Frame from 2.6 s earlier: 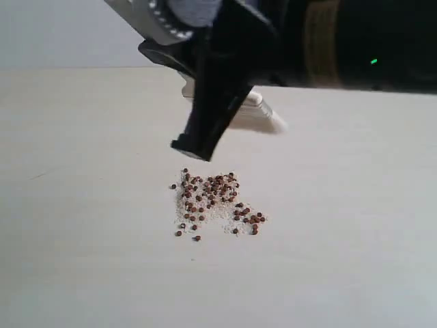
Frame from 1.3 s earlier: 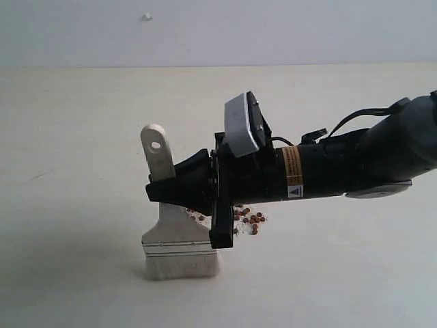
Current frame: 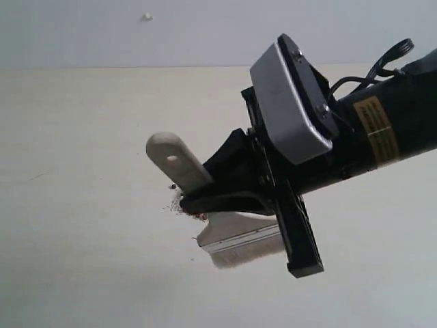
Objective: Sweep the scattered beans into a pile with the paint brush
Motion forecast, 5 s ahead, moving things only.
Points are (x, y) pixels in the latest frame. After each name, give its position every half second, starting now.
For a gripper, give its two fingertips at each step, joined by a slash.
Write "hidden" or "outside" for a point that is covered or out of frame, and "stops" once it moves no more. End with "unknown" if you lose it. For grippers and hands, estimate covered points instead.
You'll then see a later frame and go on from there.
wooden paint brush: (220, 213) (259, 206) (264, 191) (249, 195) (233, 211) (216, 214) (198, 194) (220, 137) (318, 92) (326, 137) (251, 157)
robot's right gripper: (181, 205)/(180, 193) (244, 181)/(243, 174) (234, 170)/(232, 164) (220, 155)/(219, 150) (215, 118)/(215, 113) (185, 220)/(184, 212) (166, 179)/(165, 172) (176, 110)/(176, 105) (283, 37)/(291, 34) (323, 101)/(332, 99) (237, 120)/(244, 118)

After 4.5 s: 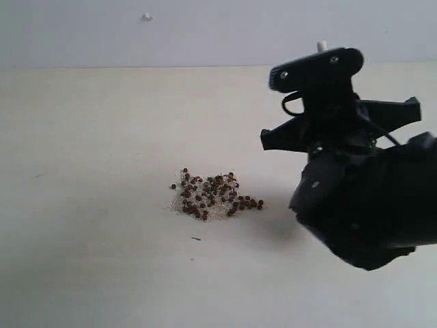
wooden paint brush: (326, 137) (251, 157) hidden hidden hidden (381, 137) (381, 137) (384, 137) (377, 150) (345, 121) (335, 91)
robot's right gripper: (323, 101)/(332, 99) (237, 120)/(244, 118) (224, 95)/(231, 94) (328, 34)/(338, 32) (369, 95)/(380, 93) (370, 96)/(381, 94) (370, 96)/(381, 94) (371, 96)/(381, 93) (356, 108)/(366, 104) (314, 82)/(321, 78) (312, 42)/(318, 39)

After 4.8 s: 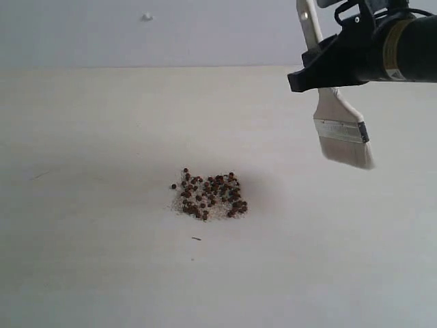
wooden paint brush: (335, 99) (335, 79) (314, 147) (311, 173) (307, 199) (304, 221) (303, 224) stops
robot's right gripper: (302, 58)/(309, 55) (298, 32)/(302, 28) (293, 98)/(295, 102) (291, 163)/(295, 167) (278, 176)/(283, 183) (281, 126)/(299, 143) (356, 41)/(357, 42) outside outside stops

